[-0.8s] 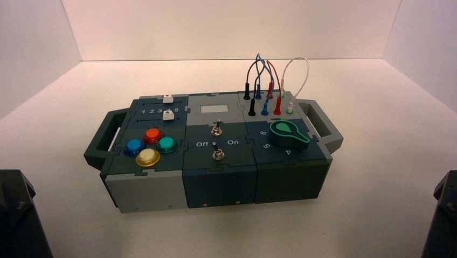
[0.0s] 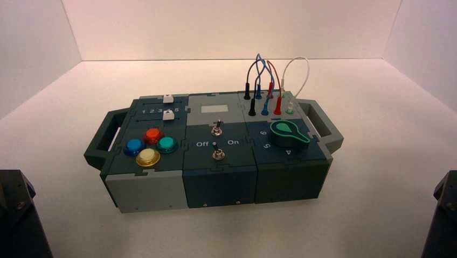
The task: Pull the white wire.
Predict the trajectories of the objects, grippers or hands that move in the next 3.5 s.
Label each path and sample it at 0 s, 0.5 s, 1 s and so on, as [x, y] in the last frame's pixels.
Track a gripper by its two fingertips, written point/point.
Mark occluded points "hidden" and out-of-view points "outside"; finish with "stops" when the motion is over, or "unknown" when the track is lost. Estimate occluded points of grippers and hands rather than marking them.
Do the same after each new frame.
white wire: [294, 83] [294, 83] [294, 83] [294, 83] [295, 83] [299, 84] [303, 86] [305, 87]
robot's left gripper: outside [156, 8]/[156, 8] [168, 19]/[168, 19] [169, 19]/[169, 19] [169, 17]/[169, 17] [169, 17]/[169, 17] [168, 13]/[168, 13] unknown
robot's right gripper: outside [328, 44]/[373, 54] [280, 81]/[328, 88] [281, 95]/[310, 99] [296, 99]/[301, 99] [303, 86]/[309, 87] [320, 97]/[328, 98] unknown

